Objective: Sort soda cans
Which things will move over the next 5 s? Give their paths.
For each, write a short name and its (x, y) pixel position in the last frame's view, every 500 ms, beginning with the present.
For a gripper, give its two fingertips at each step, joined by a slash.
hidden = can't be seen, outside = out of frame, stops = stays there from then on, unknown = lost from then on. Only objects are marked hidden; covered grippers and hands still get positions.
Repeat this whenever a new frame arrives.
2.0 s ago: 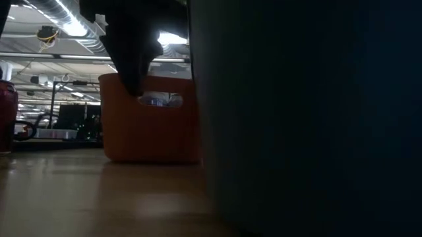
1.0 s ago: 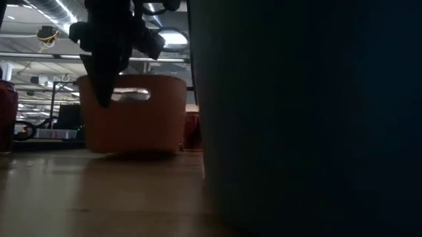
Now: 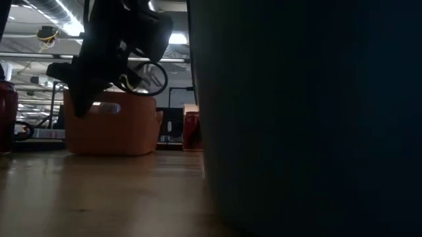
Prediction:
robot's left gripper: (83, 115)/(82, 116) (83, 105)/(74, 110) (115, 79)/(107, 80) (120, 31)/(120, 27) (116, 36)/(118, 30) (122, 45)/(124, 40) (124, 43)/(125, 40) (124, 43)/(126, 39) stops
robot's right gripper: (358, 51)/(354, 51) (359, 52)/(353, 51) (321, 44)/(323, 38) (265, 60)/(269, 53) (222, 50)/(235, 53) (207, 49)/(220, 57) (195, 70)/(208, 76) (187, 91)/(201, 96) (186, 106)/(199, 110) (186, 113)/(200, 116) (187, 112)/(198, 114)

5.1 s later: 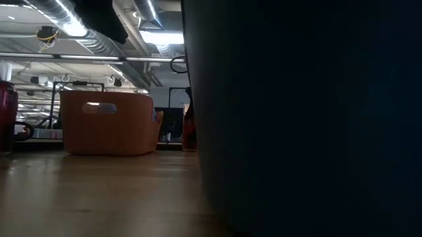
red soda can: (193, 131) (194, 95) hidden hidden hidden hidden hidden hidden hidden hidden hidden
robot's left gripper: (126, 42)/(128, 38) (126, 42)/(128, 38) (128, 41)/(131, 36) (128, 41)/(131, 35) (130, 39)/(133, 31) (130, 38)/(133, 31) (130, 38)/(133, 31) (130, 38)/(133, 31) (130, 39)/(133, 31) (123, 45)/(126, 31) (64, 71)/(50, 57)
robot's right gripper: (187, 111)/(197, 113) (188, 73)/(198, 77) (210, 18)/(216, 30) outside outside/(231, 1) (238, 23)/(234, 45) (237, 60)/(236, 74) (237, 74)/(235, 87) (242, 61)/(240, 81) (256, 25)/(250, 49) (250, 36)/(248, 54)

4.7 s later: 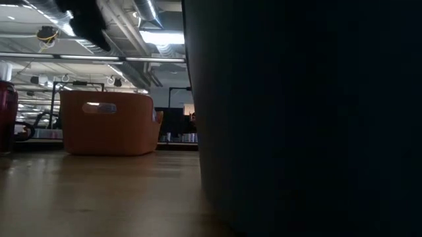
red soda can: (2, 117) (2, 117) (2, 117) (2, 117) (6, 117) (16, 113) (30, 97) (55, 70) (80, 44) (119, 24) (179, 13)
robot's left gripper: (112, 49)/(109, 30) (39, 75)/(21, 69) (19, 85)/outside (8, 97)/outside (18, 104)/outside (35, 95)/(15, 91) (44, 91)/(24, 83) (71, 63)/(47, 51) (95, 31)/(69, 14) (135, 2)/outside outside
robot's right gripper: (260, 36)/(253, 57) (245, 36)/(246, 52) (240, 30)/(243, 49) (240, 30)/(243, 49) (241, 30)/(243, 49) (242, 30)/(244, 50) (242, 31)/(244, 50) (250, 37)/(250, 54) outside/(284, 26) outside/(358, 3) outside/(412, 10)

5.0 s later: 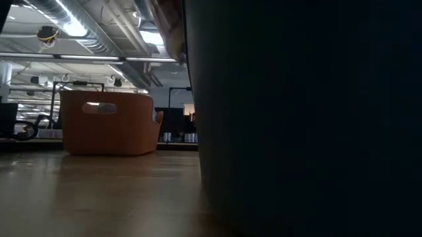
dark teal basket: (308, 113) (305, 113) (252, 115) (146, 109) stops
red soda can: (179, 13) (196, 20) hidden hidden hidden hidden hidden hidden hidden hidden hidden
robot's left gripper: outside (216, 30)/(202, 13) (199, 48)/(182, 36) (177, 55)/(157, 44) (175, 84)/(155, 79) (187, 83)/(164, 76) (191, 14)/outside outside outside outside outside
robot's right gripper: outside/(412, 10) outside/(405, 21) outside/(391, 34) (416, 24)/(377, 61) (403, 21)/(370, 59) (401, 18)/(369, 57) (402, 18)/(369, 57) (404, 17)/(370, 57) (391, 17)/(364, 54) (387, 16)/(361, 53) (374, 14)/(355, 48)

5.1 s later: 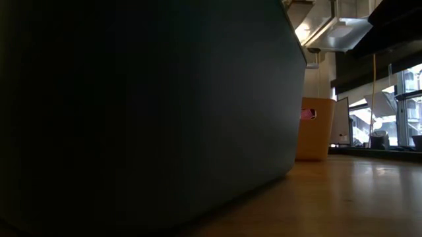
robot's left gripper: outside outside outside outside outside outside outside outside outside (115, 49)/(64, 17) (123, 78)/(65, 57)
robot's right gripper: (374, 14)/(355, 48) (349, 21)/(341, 50) (326, 32)/(328, 56) (325, 32)/(327, 54) (324, 30)/(325, 53) (323, 30)/(325, 52) (326, 33)/(327, 55) (337, 66)/(340, 83) stops

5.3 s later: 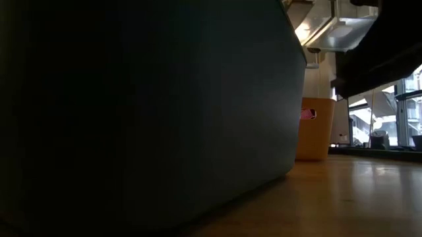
dark teal basket: (146, 109) (146, 109) (146, 109) (151, 108) (173, 102) (196, 96) (204, 100) (202, 110) (200, 120) (202, 125) (202, 126)
red soda can: hidden hidden hidden hidden hidden (168, 58) (172, 68) (180, 86) (187, 104) (195, 114) (195, 115)
robot's left gripper: (119, 56)/(55, 19) outside (79, 3)/outside (86, 45)/(69, 33) (102, 40)/(87, 27) (104, 41)/(89, 28) (105, 42)/(91, 30) (111, 45)/(100, 35) (115, 48)/(106, 40) (121, 49)/(115, 43) (124, 50)/(118, 45)
robot's right gripper: (340, 70)/(342, 88) (354, 44)/(349, 88) (271, 32)/(283, 61) (244, 70)/(253, 87) (239, 89)/(244, 98) (227, 91)/(228, 92) (212, 97)/(212, 97) (205, 101)/(205, 101) (213, 105)/(213, 105) (213, 108)/(213, 108) (214, 109)/(214, 108)

